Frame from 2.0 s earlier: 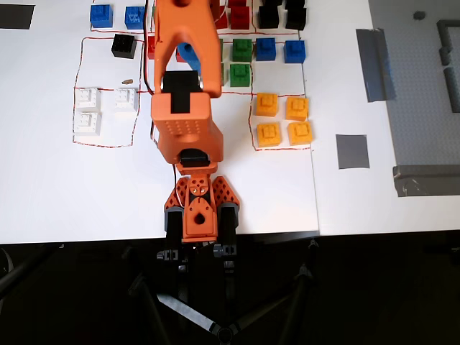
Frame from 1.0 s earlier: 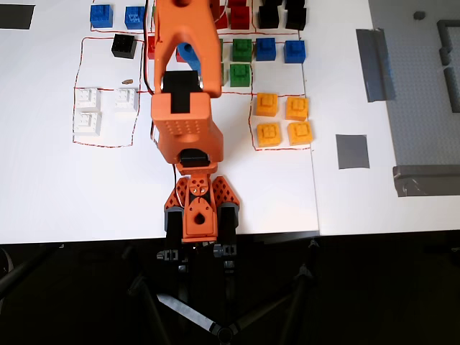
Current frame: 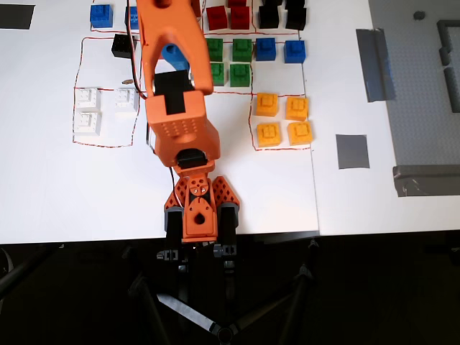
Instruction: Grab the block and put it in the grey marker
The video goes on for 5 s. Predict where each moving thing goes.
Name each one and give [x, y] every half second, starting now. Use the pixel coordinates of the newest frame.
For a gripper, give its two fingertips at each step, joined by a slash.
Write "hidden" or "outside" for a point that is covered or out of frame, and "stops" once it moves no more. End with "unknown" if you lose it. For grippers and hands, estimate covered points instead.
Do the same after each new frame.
red block: hidden [158, 48] [158, 48] [158, 48] hidden hidden hidden hidden [145, 38] [209, 59] [285, 84]
orange robot's blue gripper: [186, 74]/[167, 76] [166, 68]/[138, 75] [158, 61]/[128, 71] [161, 56]/[132, 65] [168, 49]/[139, 59] [170, 46]/[144, 55] [167, 46]/[148, 53] [167, 46]/[148, 53] [155, 37]/[136, 44] [218, 62]/[200, 59] [292, 91]/[277, 78]

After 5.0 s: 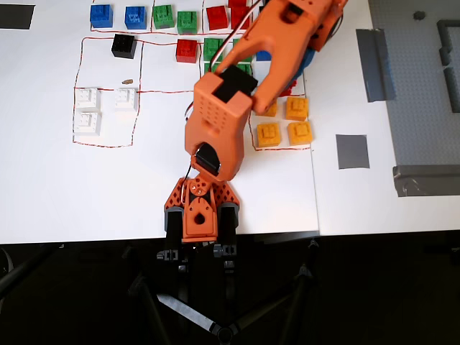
red block: [285, 84] [333, 97] hidden hidden [348, 144] stops
orange robot's blue gripper: [292, 91]/[277, 78] [336, 105]/[326, 88] [359, 132]/[352, 114] [364, 153]/[360, 133] [350, 160]/[346, 134] [351, 157]/[346, 127] [323, 130]/[315, 106] [269, 105]/[253, 91] [214, 80]/[191, 76] [203, 70]/[179, 69] [195, 68]/[171, 69]

